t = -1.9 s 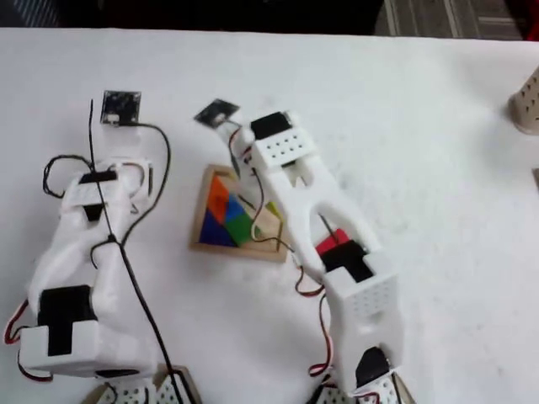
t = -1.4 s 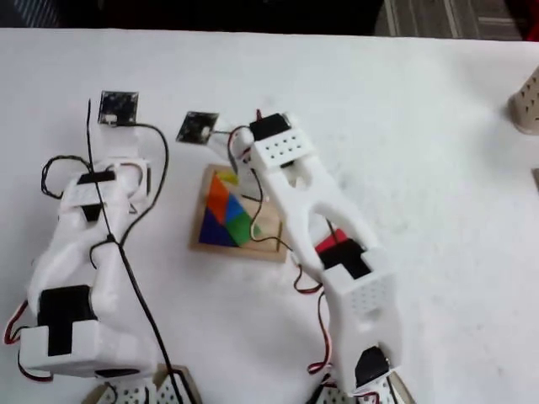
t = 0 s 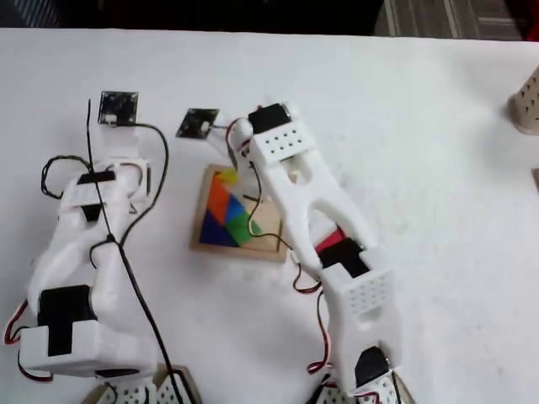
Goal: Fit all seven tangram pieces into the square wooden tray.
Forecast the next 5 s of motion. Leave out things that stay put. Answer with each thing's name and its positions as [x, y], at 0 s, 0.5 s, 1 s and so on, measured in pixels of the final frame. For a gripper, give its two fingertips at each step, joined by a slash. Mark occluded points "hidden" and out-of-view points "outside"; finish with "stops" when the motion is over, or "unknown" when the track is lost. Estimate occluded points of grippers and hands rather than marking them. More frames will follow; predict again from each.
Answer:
large yellow triangle: [253, 179] [253, 179] [253, 179] [253, 178] [256, 181] [261, 189] [260, 189] [259, 189] [259, 189] [257, 191] [256, 193]
left gripper: [132, 194]/[137, 194] [156, 188]/[161, 188] [180, 182]/[185, 183] [205, 169]/[210, 170] [229, 159]/[234, 161] [247, 167]/[252, 168] [246, 169]/[251, 171] [208, 185]/[213, 186] [171, 200]/[176, 200] [158, 196]/[163, 196] [145, 192]/[150, 192]
right gripper: [253, 189]/[264, 160] [283, 186]/[295, 168] [314, 184]/[327, 175] [338, 181]/[351, 180] [348, 179]/[359, 178] [350, 177]/[361, 176] [350, 177]/[361, 176] [324, 178]/[334, 176] [297, 178]/[307, 176] [280, 181]/[289, 177] [264, 183]/[271, 177]

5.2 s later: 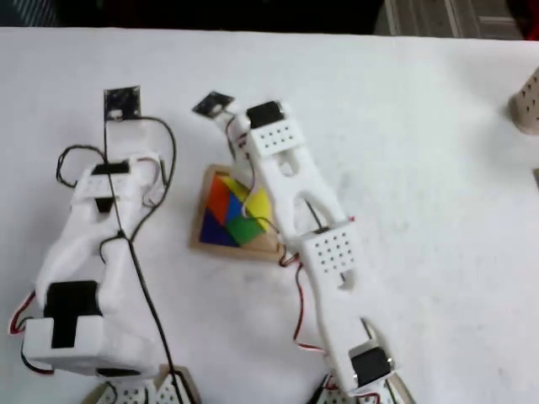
large yellow triangle: [255, 194] [257, 205] [259, 215] [261, 219] [262, 217] [264, 214] [266, 210] [268, 210] [267, 213] [265, 222] [264, 229]
small brown triangle: [259, 244] [255, 248] [251, 253] stops
right gripper: [257, 183]/[264, 178] [256, 200]/[262, 194] [255, 217]/[261, 211] [255, 224]/[261, 217] [257, 224]/[262, 217] [256, 222]/[262, 215] [254, 219]/[260, 212] [257, 216]/[264, 210] [256, 218]/[263, 212] [252, 230]/[258, 223] [253, 240]/[259, 232]

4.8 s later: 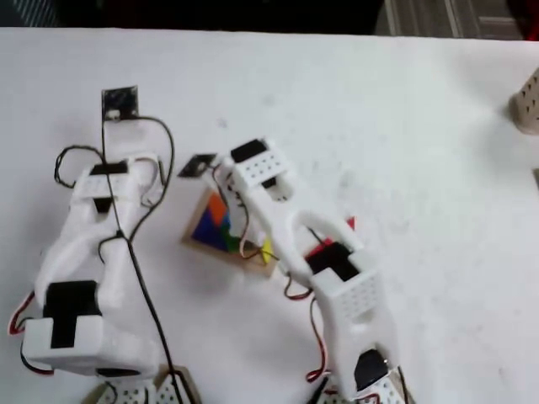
square wooden tray: [243, 220] [243, 222] [246, 224] [248, 227] [250, 229] [249, 230] [248, 232] [248, 233] [249, 233] [253, 232] [261, 229]
large yellow triangle: [264, 228] [264, 231] [265, 234] [266, 237] [267, 240] [265, 242] [262, 245] [258, 248] [259, 249] [264, 247] [274, 243]
orange parallelogram: [221, 201] [221, 202] [226, 201] [230, 201] [234, 200] [236, 199] [238, 199] [240, 202] [240, 202] [244, 201] [251, 199]
dark purple triangle: [208, 232] [208, 232] [210, 231] [211, 230] [213, 229] [212, 227] [211, 225] [211, 223] [212, 223] [216, 222] [224, 220]
small blue triangle: [232, 215] [232, 217] [235, 218] [238, 218] [241, 219] [241, 219] [240, 219] [238, 221] [239, 221] [243, 219] [251, 217]
small brown triangle: [249, 255] [248, 258] [247, 259] [247, 261] [247, 263] [243, 264] [237, 264] [231, 266] [231, 266] [234, 265] [243, 262]
large red triangle: [335, 249] [335, 249] [335, 249] [335, 249] [335, 249] [335, 249] [335, 249] [343, 263] [343, 263] [343, 263] hidden
left gripper: [138, 190]/[143, 190] [138, 190]/[143, 190] [159, 202]/[164, 202] [180, 214]/[185, 214] [200, 226]/[205, 226] [208, 235]/[213, 236] [211, 240]/[216, 242] [202, 231]/[207, 232] stops
right gripper: [251, 241]/[257, 233] [255, 239]/[261, 231] [275, 233]/[282, 227] [296, 227]/[304, 222] [316, 221]/[325, 218] [319, 223]/[328, 220] [321, 234]/[330, 230] [314, 251]/[323, 248] [288, 242]/[298, 239] [271, 240]/[281, 238] [276, 239]/[286, 238]

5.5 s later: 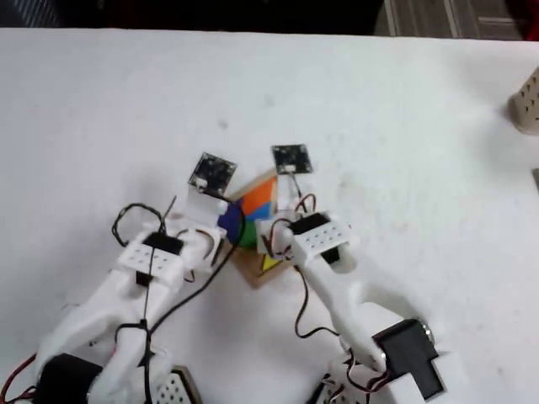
square wooden tray: [269, 226] [273, 235] [275, 240] [277, 241] stops
large yellow triangle: [285, 238] [286, 250] [287, 258] [290, 258] [292, 258] [293, 260] [294, 260] [300, 254] [305, 250] stops
orange parallelogram: [259, 196] [265, 205] [269, 210] [271, 210] stops
dark purple triangle: [232, 218] [237, 225] [240, 229] stops
small blue triangle: [260, 214] [267, 222] [270, 227] [272, 228] [274, 228] hidden hidden hidden [274, 228] [274, 228] hidden
green square: [253, 236] [258, 242] [260, 247] [261, 248] [260, 247] [260, 247] [260, 247] [260, 247] [260, 247] [260, 247] hidden
small brown triangle: [251, 259] [255, 267] [257, 272] stops
left gripper: [200, 229]/[205, 231] [200, 229]/[205, 231] [200, 229]/[205, 231] [200, 229]/[205, 231] [200, 229]/[205, 231] [200, 229]/[205, 231] [200, 229]/[205, 231] [200, 228]/[205, 230] [194, 226]/[199, 227] [180, 221]/[185, 222] [174, 218]/[179, 219]
right gripper: [281, 238]/[291, 237] [285, 242]/[294, 242] [296, 242]/[305, 241] [296, 249]/[305, 248] [283, 267]/[293, 264] [284, 282]/[293, 278] [278, 276]/[287, 272] [294, 262]/[304, 259] [301, 252]/[311, 251] [279, 248]/[289, 248] [264, 250]/[275, 248]

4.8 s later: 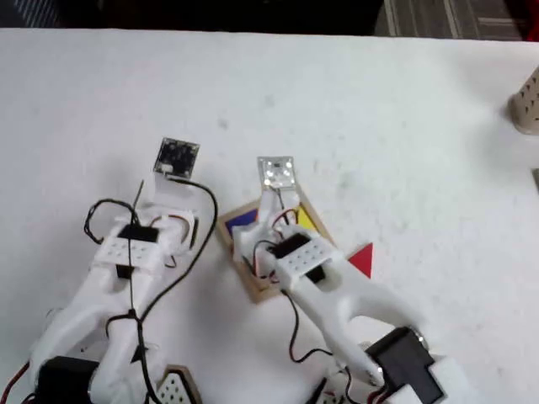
right gripper: [259, 245]/[269, 244] [272, 257]/[282, 255] [267, 260]/[278, 257] [263, 263]/[274, 260] [264, 260]/[275, 258] [269, 259]/[282, 257] [266, 256]/[283, 254] [258, 256]/[282, 250] [255, 258]/[282, 248] [254, 259]/[281, 246] [257, 263]/[278, 242]

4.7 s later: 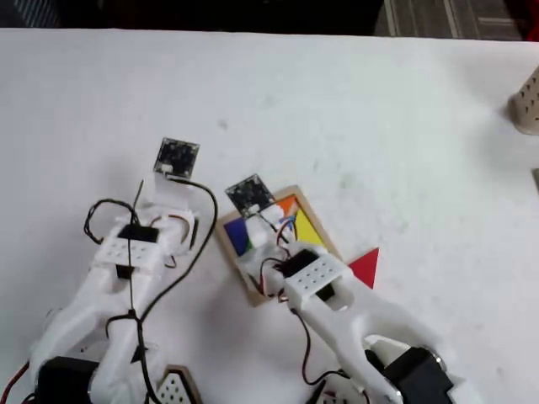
square wooden tray: [279, 244] [278, 247] [278, 247] [278, 247] [278, 247] [276, 249] [280, 255] [285, 261] stops
large yellow triangle: [305, 251] [304, 252] [304, 253] [304, 253] [304, 253] [303, 257] [309, 263] [314, 270] stops
orange parallelogram: [274, 214] [274, 215] [274, 215] [274, 215] [274, 215] [273, 217] [278, 224] [283, 230] stops
dark purple triangle: [241, 231] [240, 235] [240, 236] [240, 236] [240, 236] [239, 238] [244, 242] [249, 246] stops
small blue triangle: [280, 227] [282, 228] [283, 229] hidden hidden hidden hidden [299, 245] [299, 245] [299, 245] hidden
green square: [262, 247] hidden hidden hidden hidden hidden hidden [417, 224] [431, 250] stops
small brown triangle: [258, 275] [259, 279] [262, 282] [264, 284] [264, 284] [264, 285] [267, 288] stops
large red triangle: [356, 279] [356, 279] [356, 279] [356, 279] [356, 279] [356, 279] [362, 287] [367, 295] stops
left gripper: [174, 218]/[179, 219] [174, 218]/[179, 219] [174, 218]/[179, 219] [118, 207]/[123, 206] [86, 207]/[91, 205] [86, 207]/[91, 205] [94, 205]/[99, 203] [103, 202]/[108, 201] [108, 201]/[113, 200] [114, 201]/[119, 199] [117, 200]/[122, 199]
right gripper: [254, 260]/[280, 245] [259, 265]/[277, 241] [265, 268]/[271, 237] [264, 267]/[270, 237] [268, 267]/[275, 237] [269, 265]/[277, 236] [333, 252]/[344, 225] [397, 238]/[412, 213] [425, 253]/[449, 238] [372, 258]/[395, 241] [309, 265]/[323, 238]

